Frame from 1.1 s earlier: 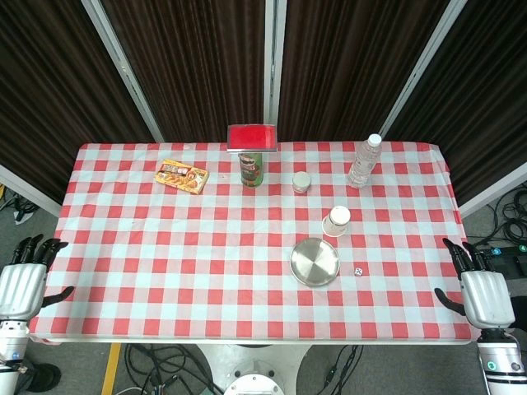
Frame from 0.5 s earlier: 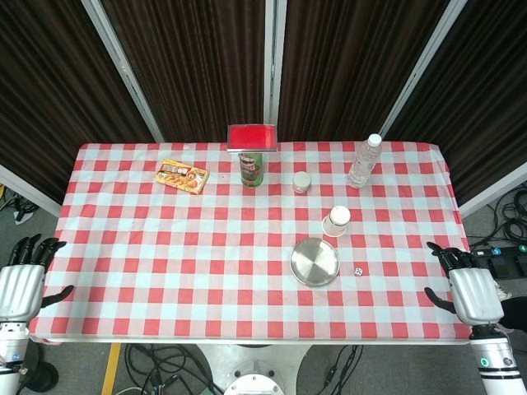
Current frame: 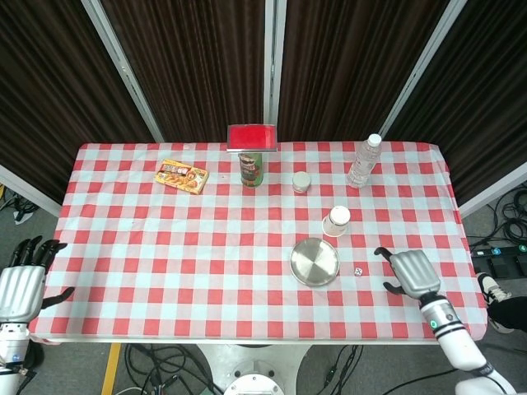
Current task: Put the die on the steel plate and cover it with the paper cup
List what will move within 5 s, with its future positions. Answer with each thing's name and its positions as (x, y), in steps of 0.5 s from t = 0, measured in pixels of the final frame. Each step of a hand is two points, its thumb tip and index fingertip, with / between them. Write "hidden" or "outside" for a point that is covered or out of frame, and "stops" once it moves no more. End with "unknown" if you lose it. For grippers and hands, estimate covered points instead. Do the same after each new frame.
small white die: (358, 272) (358, 272) (356, 270) (339, 263) (314, 262) (311, 263) (311, 263) (311, 263) (311, 263) (311, 263) hidden
white paper cup: (336, 221) (336, 221) (336, 221) (336, 221) (336, 221) (336, 221) (336, 221) (335, 221) (330, 233) (321, 253) (313, 254)
right robot hand: (384, 283)/(375, 253) (362, 280)/(356, 261) (357, 275)/(353, 264) (341, 267)/(336, 258) (325, 263)/(314, 232) (345, 246)/(342, 211) (350, 235)/(354, 203) (338, 230)/(340, 202) (330, 240)/(326, 220) (322, 262)/(314, 241) (315, 263)/(305, 243)

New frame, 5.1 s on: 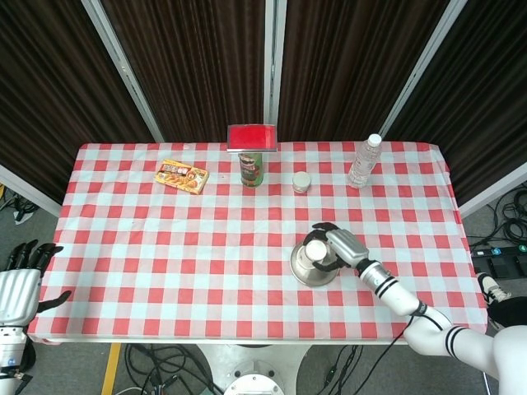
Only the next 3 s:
white paper cup: (312, 254) (314, 251) (314, 250) (313, 254) (313, 256) (325, 237) (342, 224)
right robot hand: (314, 263)/(304, 244) (315, 260)/(306, 240) (315, 259)/(306, 239) (315, 263)/(306, 244) (315, 266)/(305, 246) (325, 246)/(319, 223) (340, 233)/(338, 202)

